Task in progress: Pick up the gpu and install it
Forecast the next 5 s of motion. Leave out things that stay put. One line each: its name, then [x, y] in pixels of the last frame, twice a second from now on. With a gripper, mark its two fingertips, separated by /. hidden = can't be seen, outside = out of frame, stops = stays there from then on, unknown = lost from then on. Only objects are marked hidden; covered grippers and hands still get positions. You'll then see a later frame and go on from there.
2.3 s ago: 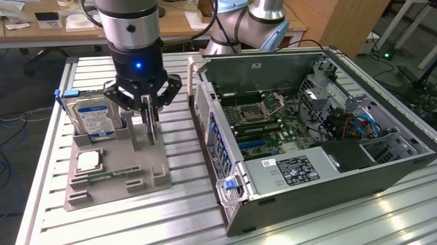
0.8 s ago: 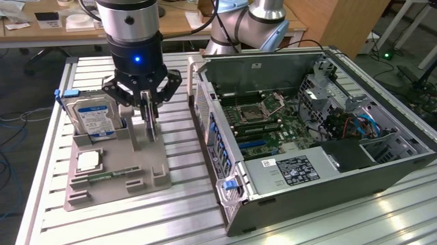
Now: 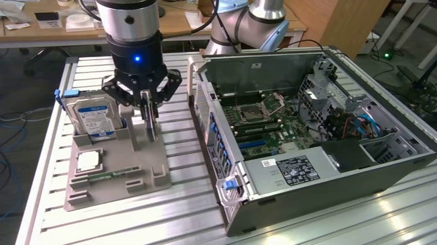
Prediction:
black graphics card: [149, 116] [149, 115] [148, 115] [148, 113] [148, 112] [147, 111] [147, 110] [147, 109] stops
gripper: [154, 115]/[145, 116] [154, 115]/[145, 116] [154, 114]/[145, 115] [154, 112]/[144, 114] [154, 111]/[144, 112] [154, 110]/[144, 111] [154, 109]/[144, 110] [153, 108]/[144, 109] stops

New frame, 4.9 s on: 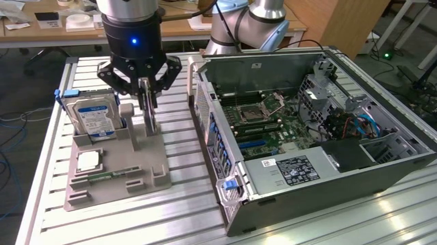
black graphics card: [147, 106] [146, 104] [146, 102] [146, 100] [145, 97] [145, 94] [144, 91] [144, 89] [143, 86] [143, 84] [143, 82]
gripper: [153, 105]/[143, 106] [153, 104]/[143, 105] [153, 102]/[143, 103] [152, 100]/[142, 101] [152, 97]/[142, 98] [152, 94]/[141, 95] [151, 92]/[141, 93] [151, 90]/[141, 91] [151, 88]/[140, 89] [151, 86]/[140, 87] [150, 84]/[140, 85]

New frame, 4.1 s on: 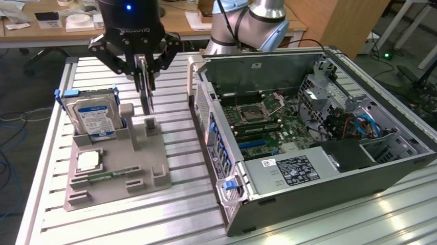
black graphics card: [143, 86] [143, 84] [143, 81] [143, 79] [142, 77] [142, 74] [142, 71] [141, 68] [140, 64] [140, 61] [140, 58]
gripper: [151, 87]/[140, 89] [151, 86]/[140, 87] [150, 84]/[140, 85] [150, 82]/[139, 83] [150, 80]/[139, 81] [150, 78]/[139, 79] [149, 75]/[138, 76] [149, 72]/[138, 73] [148, 69]/[137, 70] [148, 66]/[137, 67] [148, 63]/[136, 64]

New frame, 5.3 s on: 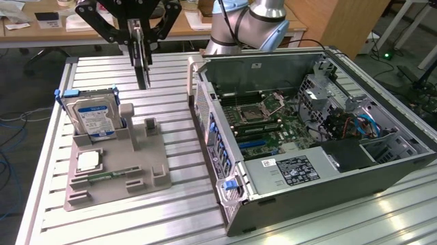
black graphics card: [139, 56] [139, 57] [141, 58] [144, 57] [152, 57] [159, 56] [167, 56] [184, 55] [196, 54] [201, 53] [205, 53]
gripper: [148, 62]/[136, 63] [148, 66]/[136, 67] [148, 66]/[136, 67] [152, 66]/[140, 66] [159, 65]/[148, 66] [166, 65]/[154, 65] [172, 64]/[161, 65] [178, 64]/[167, 65] [198, 62]/[187, 63] [202, 62]/[191, 63] [205, 62]/[195, 63]

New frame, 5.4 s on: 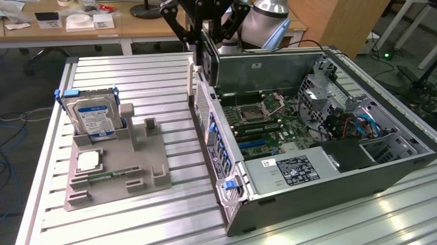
black graphics card: [209, 54] [214, 54] [218, 54] [223, 54] [230, 54] [238, 53] [247, 52] [252, 51] [259, 51] [265, 50] [271, 50]
gripper: [209, 62]/[198, 63] [213, 62]/[202, 62] [217, 61]/[207, 62] [221, 61]/[211, 62] [228, 61]/[218, 62] [235, 60]/[225, 61] [243, 60]/[233, 61] [249, 59]/[239, 60] [255, 59]/[246, 60] [262, 58]/[252, 59] [268, 58]/[259, 59]

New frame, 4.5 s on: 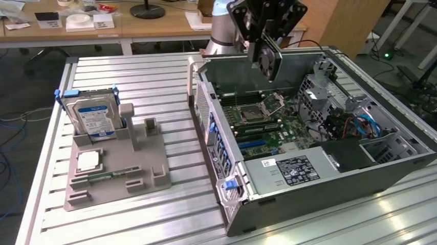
black graphics card: [265, 50] [271, 50] [277, 50] [283, 50] [289, 50] [295, 50] [301, 50] [307, 50] [312, 49] stops
gripper: [262, 58]/[252, 59] [268, 58]/[259, 59] [274, 58]/[265, 58] [280, 57]/[271, 58] [286, 57]/[277, 58] [292, 56]/[283, 57] [297, 56]/[289, 57] [302, 56]/[294, 57] [308, 55]/[300, 56] stops

